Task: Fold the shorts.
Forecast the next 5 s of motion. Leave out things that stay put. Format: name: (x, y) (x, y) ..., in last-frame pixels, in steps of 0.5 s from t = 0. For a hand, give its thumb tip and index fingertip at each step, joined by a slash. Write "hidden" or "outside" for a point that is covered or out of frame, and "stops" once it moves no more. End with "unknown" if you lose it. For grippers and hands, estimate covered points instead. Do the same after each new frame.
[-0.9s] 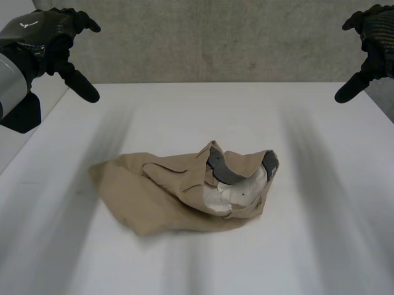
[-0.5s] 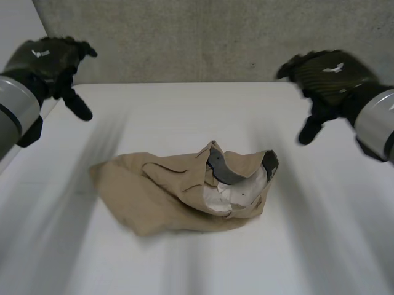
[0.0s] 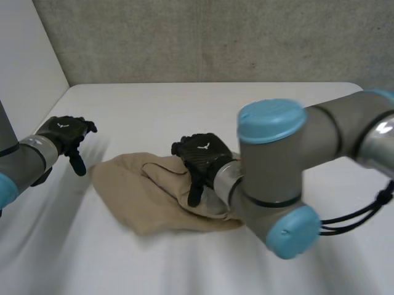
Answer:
khaki shorts: (183, 189) (185, 174) (191, 188) (198, 193) (206, 193) (210, 189) (212, 185) (213, 186) (216, 182) (213, 146) (205, 63)
left robot hand: (83, 173)/(96, 131) (81, 169)/(94, 123) (105, 173)/(121, 131) (119, 167)/(126, 154) (123, 163)/(136, 135) (126, 169)/(141, 136) (131, 176)/(146, 145) (133, 180)/(156, 147) (144, 172)/(160, 153) (134, 110)/(141, 99) (112, 55)/(118, 43)
right robot hand: (193, 203)/(174, 154) (207, 120)/(198, 108) (236, 154)/(225, 139) (253, 167)/(241, 141) (252, 161)/(240, 120) (251, 151)/(240, 118) (251, 140)/(242, 122) (252, 142)/(244, 129) (250, 140)/(243, 127) (259, 136)/(250, 124) outside

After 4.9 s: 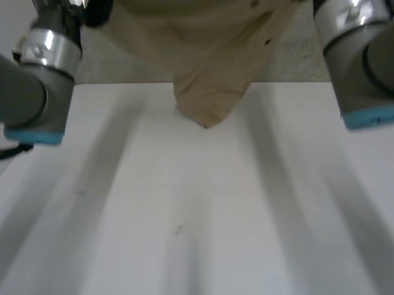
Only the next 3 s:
khaki shorts: (203, 40) (214, 155) (212, 162) (211, 168) (212, 151) (211, 159) (219, 71)
left robot hand: (103, 19)/(110, 7) (147, 197)/(153, 186) (138, 211)/(145, 197) (129, 226)/(137, 208) (122, 179)/(128, 166) (110, 120)/(114, 107) (111, 12)/(115, 1)
right robot hand: outside (281, 198)/(271, 180) (285, 205)/(275, 187) (289, 213)/(280, 195) (295, 177)/(287, 160) (331, 118)/(321, 103) (314, 7)/(308, 0)

